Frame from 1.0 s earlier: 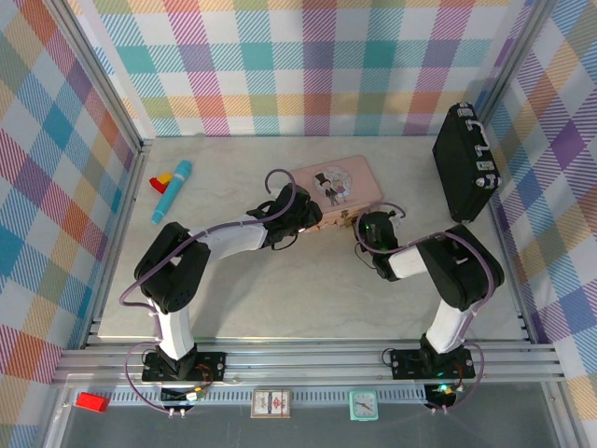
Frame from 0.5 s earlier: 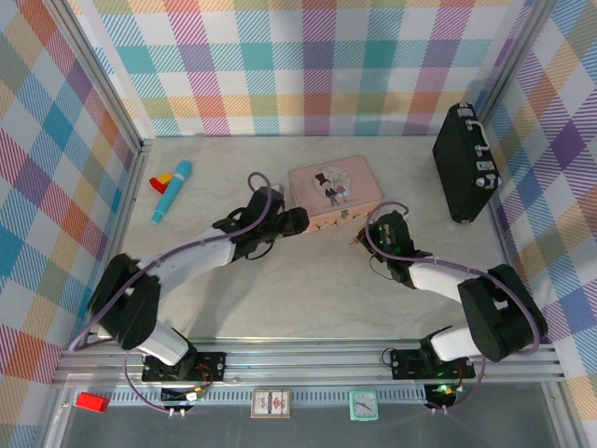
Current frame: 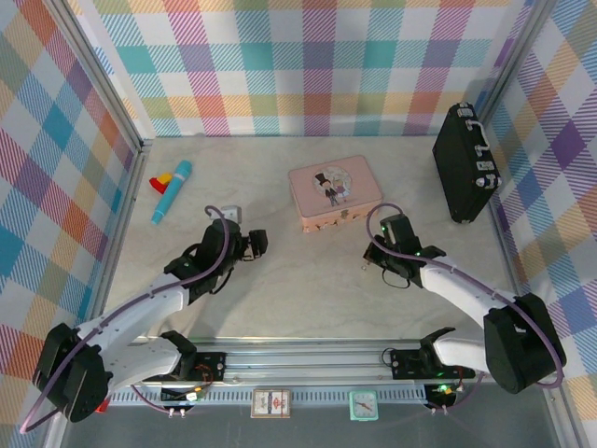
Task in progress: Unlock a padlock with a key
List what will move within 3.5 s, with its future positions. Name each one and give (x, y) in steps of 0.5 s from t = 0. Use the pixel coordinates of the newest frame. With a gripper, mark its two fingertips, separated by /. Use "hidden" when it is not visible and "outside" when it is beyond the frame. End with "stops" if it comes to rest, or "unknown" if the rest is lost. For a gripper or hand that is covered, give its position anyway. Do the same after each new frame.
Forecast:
small brass padlock with key: (368, 261) (372, 269) stops
robot's left gripper: (234, 231)/(259, 231) (210, 235)/(239, 233) (201, 238)/(232, 234) (194, 236)/(230, 231) (185, 210)/(222, 203) (175, 217)/(209, 213) (183, 221)/(216, 218) (184, 221)/(216, 217)
robot's right gripper: (377, 249)/(377, 249) (381, 262)/(382, 262) (376, 263)/(382, 264) (375, 241)/(394, 246) (394, 204)/(432, 208) (401, 220)/(435, 221) stops

